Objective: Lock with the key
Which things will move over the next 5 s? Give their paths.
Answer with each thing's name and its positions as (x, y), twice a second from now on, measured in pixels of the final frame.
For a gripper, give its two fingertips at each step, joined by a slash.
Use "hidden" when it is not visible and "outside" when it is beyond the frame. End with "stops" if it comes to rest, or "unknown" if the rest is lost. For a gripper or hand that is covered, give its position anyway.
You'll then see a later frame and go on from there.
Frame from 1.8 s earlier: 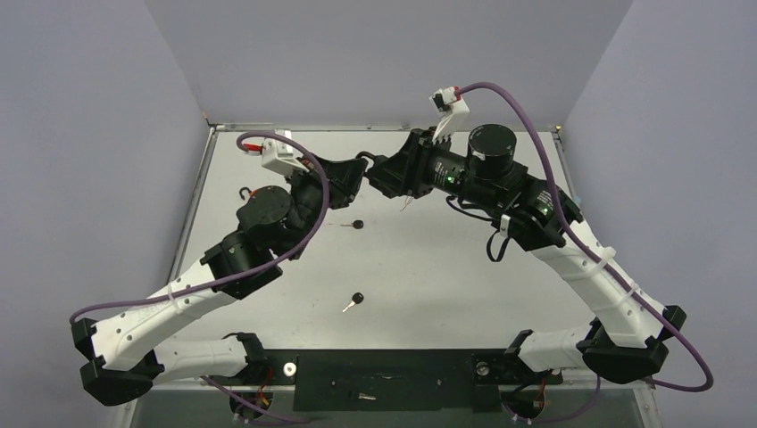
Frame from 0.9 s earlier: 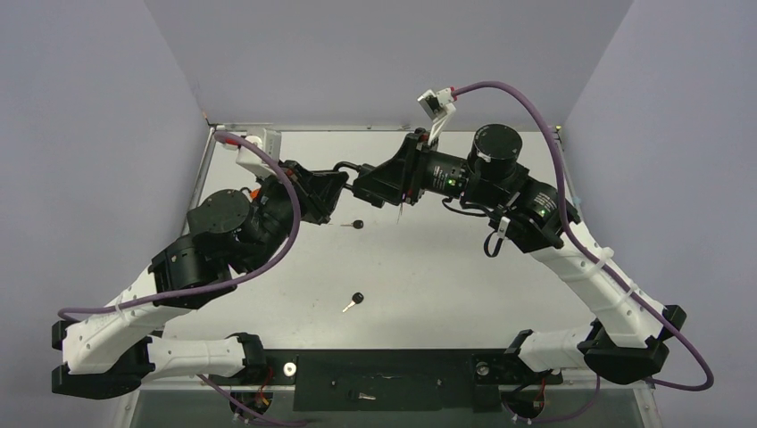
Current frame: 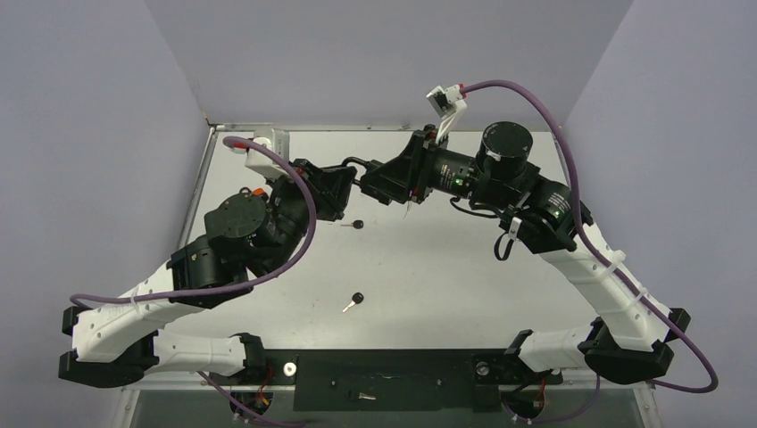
black padlock: (370, 180) (370, 175) (386, 205) (398, 242) (388, 240) (387, 212) (387, 202) (385, 196) (378, 171) (392, 179) (430, 219)
black-headed key with ring: (402, 197) (401, 194) hidden hidden (392, 262) (399, 237) (402, 230) (402, 227) (407, 212) (456, 210) (468, 224)
robot's left gripper: (364, 176)/(366, 176) (365, 173)/(367, 173) (364, 203)/(366, 203) (393, 230)/(394, 230) (385, 226)/(385, 226) (371, 191)/(370, 191) (373, 189)/(372, 189) (368, 173)/(367, 174) (356, 141)/(355, 141) (389, 156)/(388, 156) (435, 217)/(435, 217)
robot's right gripper: (357, 177)/(363, 174) (356, 171)/(361, 169) (367, 204)/(372, 203) (386, 203)/(399, 201) (427, 197)/(427, 190) (408, 229)/(398, 211) (398, 224)/(393, 215) (399, 224)/(399, 224) (401, 222)/(401, 222) (453, 217)/(453, 217) (469, 231)/(469, 231)

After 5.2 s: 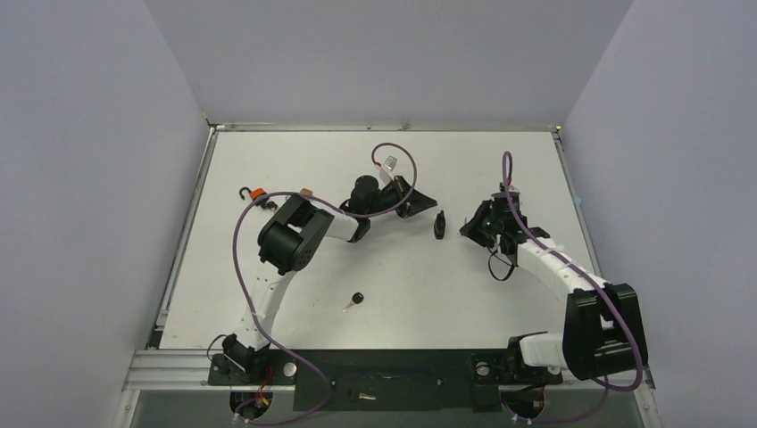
black-headed key with ring: (465, 228) (454, 238) hidden hidden hidden (452, 244) hidden (452, 244) hidden hidden hidden
brass padlock: (302, 196) (302, 196) (302, 196) (302, 196) (302, 196) (307, 196) hidden (336, 216) (336, 216) (336, 216) (345, 214)
robot's left gripper: (436, 203)/(436, 203) (413, 215)/(414, 215) (398, 196)/(404, 193) (298, 183)/(309, 175) (290, 190)/(302, 183) (306, 194)/(316, 188) (337, 228)/(346, 223) (302, 216)/(311, 209) (293, 210)/(302, 202) (288, 212)/(296, 205) (287, 214)/(296, 206)
robot's right gripper: (462, 232)/(462, 232) (450, 236)/(450, 236) (448, 224)/(468, 233) (370, 224)/(393, 224) (353, 220)/(375, 218) (372, 214)/(393, 214) (381, 229)/(402, 228) (354, 214)/(370, 213) (342, 222)/(350, 223) stops

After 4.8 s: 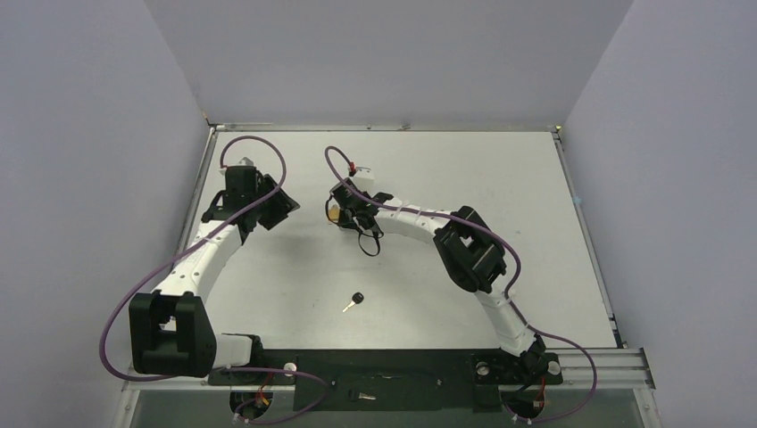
brass padlock: (336, 216) (360, 209) (380, 218) (379, 290) (378, 291) (379, 288) (381, 279) (385, 267) (376, 232) (369, 211) (369, 211)
robot's left gripper: (288, 214)/(296, 206) (295, 210)/(303, 203) (346, 193)/(350, 196) (376, 240)/(371, 255) (379, 272)/(369, 286) (379, 284)/(374, 293) (380, 284)/(375, 291) (381, 282)/(380, 283) (373, 230)/(373, 231) (364, 217)/(363, 217) (361, 215)/(361, 215)
robot's right gripper: (344, 221)/(347, 222) (351, 221)/(351, 221) (395, 220)/(395, 220) (393, 288)/(393, 288) (391, 292)/(391, 292) (392, 286)/(392, 286) (389, 281)/(389, 281) (391, 273)/(392, 271) (413, 232)/(437, 208) (382, 225)/(399, 193) (369, 245)/(379, 213)

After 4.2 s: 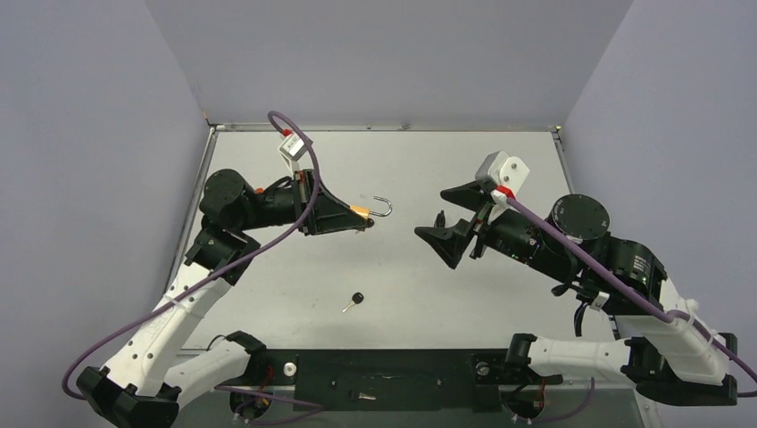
robot's right gripper: (412, 226)/(432, 198) (368, 234)/(381, 201) (387, 249)/(400, 209) (377, 260)/(380, 213) (377, 264)/(382, 223) (386, 247)/(395, 217) (379, 236)/(391, 208) (381, 225)/(392, 203) (377, 223)/(382, 211) (379, 236)/(391, 210) (395, 231)/(409, 197)

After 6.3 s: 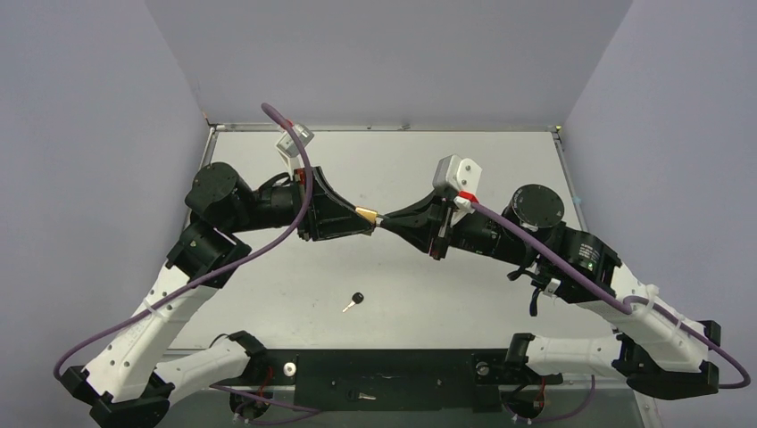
robot's left gripper: (374, 222)/(374, 222) (371, 227)/(371, 230) (364, 224)/(365, 233) (367, 226)/(366, 237) (367, 238)/(366, 242) (368, 243)/(367, 246) (369, 242)/(367, 246) (369, 240)/(369, 241) (369, 224)/(368, 226) stops
robot's right gripper: (381, 221)/(381, 221) (387, 225)/(387, 225) (385, 231)/(385, 231) (378, 239)/(378, 239) (379, 241)/(379, 241) (375, 242)/(375, 242) (377, 246)/(377, 246) (376, 251)/(380, 236) (405, 229)/(410, 213) (394, 216)/(396, 210) (399, 221)/(400, 215)

